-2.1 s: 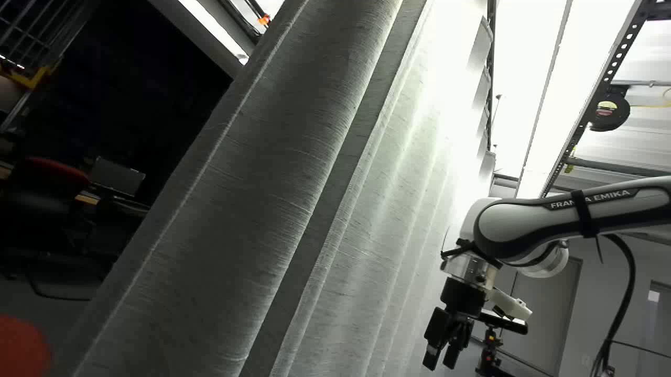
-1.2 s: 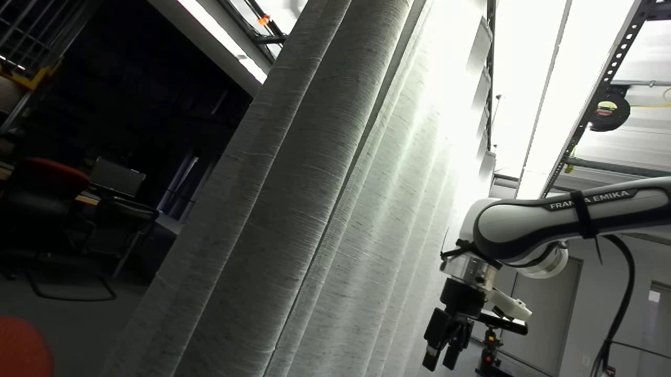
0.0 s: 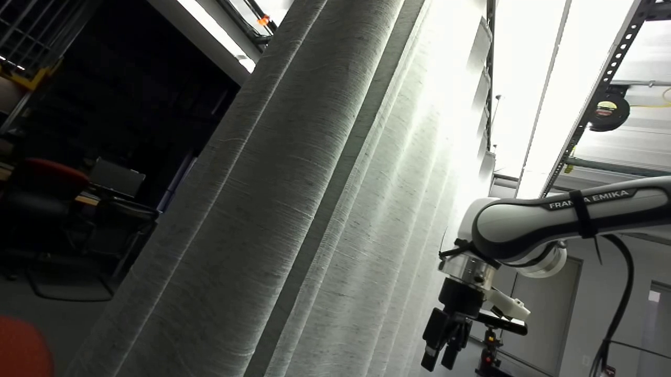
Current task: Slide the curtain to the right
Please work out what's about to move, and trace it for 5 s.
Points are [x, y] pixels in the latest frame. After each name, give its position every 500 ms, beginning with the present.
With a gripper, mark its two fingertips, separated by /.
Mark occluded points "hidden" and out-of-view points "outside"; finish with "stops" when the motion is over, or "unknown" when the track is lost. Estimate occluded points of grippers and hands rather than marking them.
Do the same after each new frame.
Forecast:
gripper: [446, 367]/[428, 368] [434, 363]/[420, 368] [409, 367]/outside [382, 365]/outside [365, 331]/[374, 357] [342, 253]/[347, 263] [339, 242]/[342, 251] [324, 240]/[325, 251] [284, 158]/[269, 142] [285, 100]/[262, 63] [298, 63]/[274, 13]

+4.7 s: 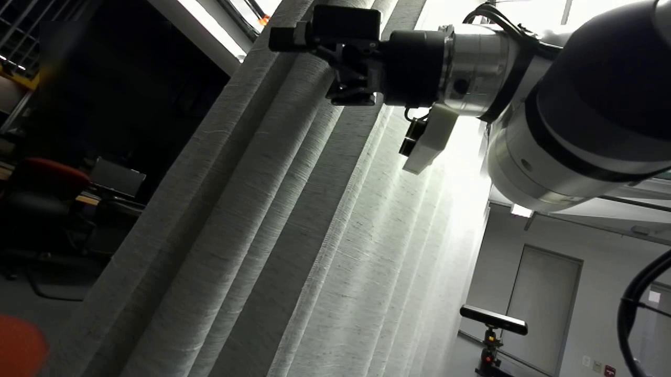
grey curtain: [300, 195] [300, 195] [295, 195] [306, 195] [322, 198] [375, 201] [414, 201] [415, 198] [433, 205] [467, 209] [428, 202]
gripper: [293, 84]/[270, 41] [296, 42]/outside [266, 32]/[247, 2] [270, 36]/[269, 35] [307, 97]/[306, 96] [360, 139]/[360, 138] [402, 180]/[402, 180] [391, 180]/[390, 179] [423, 192]/[422, 191] [463, 210]/[462, 209] [397, 195]/[397, 194]

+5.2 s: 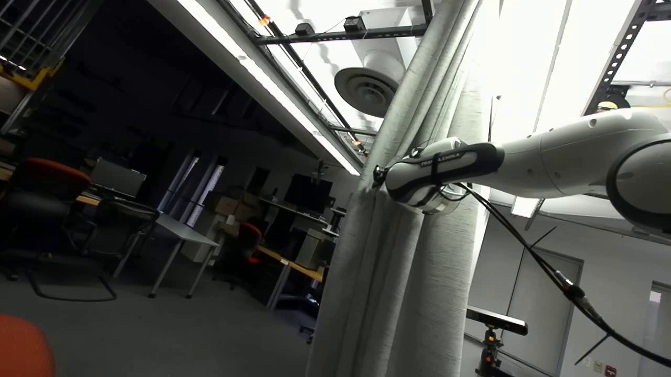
grey curtain: [412, 199] [395, 204] [388, 205] [395, 201] [397, 201] [391, 202] [389, 203] [384, 204] [388, 204] [398, 203] [409, 202]
gripper: [376, 186]/[375, 185] [363, 178]/[362, 178] [355, 198]/[347, 191] [355, 206]/[342, 193] [360, 209]/[341, 193] [347, 219]/[327, 202] [320, 231]/[297, 216] [290, 222]/[265, 203] [298, 214]/[274, 194] [342, 208]/[320, 187] [367, 230]/[344, 215]

